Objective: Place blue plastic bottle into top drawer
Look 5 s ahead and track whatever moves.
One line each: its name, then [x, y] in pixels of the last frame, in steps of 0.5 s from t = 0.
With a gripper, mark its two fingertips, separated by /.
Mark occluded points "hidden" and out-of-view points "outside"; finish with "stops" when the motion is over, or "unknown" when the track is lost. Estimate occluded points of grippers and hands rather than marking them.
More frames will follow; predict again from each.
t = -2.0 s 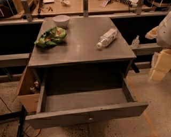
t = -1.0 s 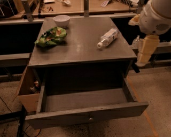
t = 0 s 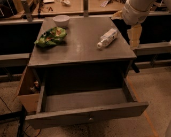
clear plastic bottle with blue label and white cap: [108, 38] [108, 38] [108, 38] [108, 38] [108, 38] [109, 38] [110, 37] [110, 37] [115, 36] [114, 35] [113, 37]
robot gripper with yellow fingers: [111, 18]/[133, 49] [111, 24]/[133, 51] [107, 26]/[133, 47] [99, 28]/[124, 45] [97, 35]/[117, 46] [102, 38]/[116, 45] [102, 38]/[113, 44] [103, 38]/[113, 44] [107, 35]/[118, 43] [106, 34]/[116, 43] [105, 36]/[114, 45]

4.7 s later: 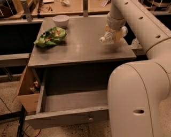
clear plastic bottle with blue label and white cap: [114, 35] [113, 38] [106, 48] [100, 60] [97, 69] [90, 77] [89, 83] [85, 88] [82, 91] [81, 93] [80, 94]
robot gripper with yellow fingers: [106, 34]/[116, 43] [105, 37]/[113, 46] [100, 44]/[106, 56] [94, 53]/[98, 68] [91, 61]/[93, 76] [85, 71]/[87, 86] [84, 77]/[87, 91] [80, 83]/[84, 97] [78, 88]/[81, 100] [77, 89]/[79, 101] [79, 89]/[81, 100]

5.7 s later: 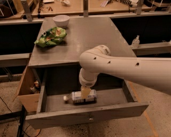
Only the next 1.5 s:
robot gripper with yellow fingers: [83, 87]/[84, 98] [88, 80]/[89, 88] [94, 73]/[95, 77] [97, 68]/[98, 70]

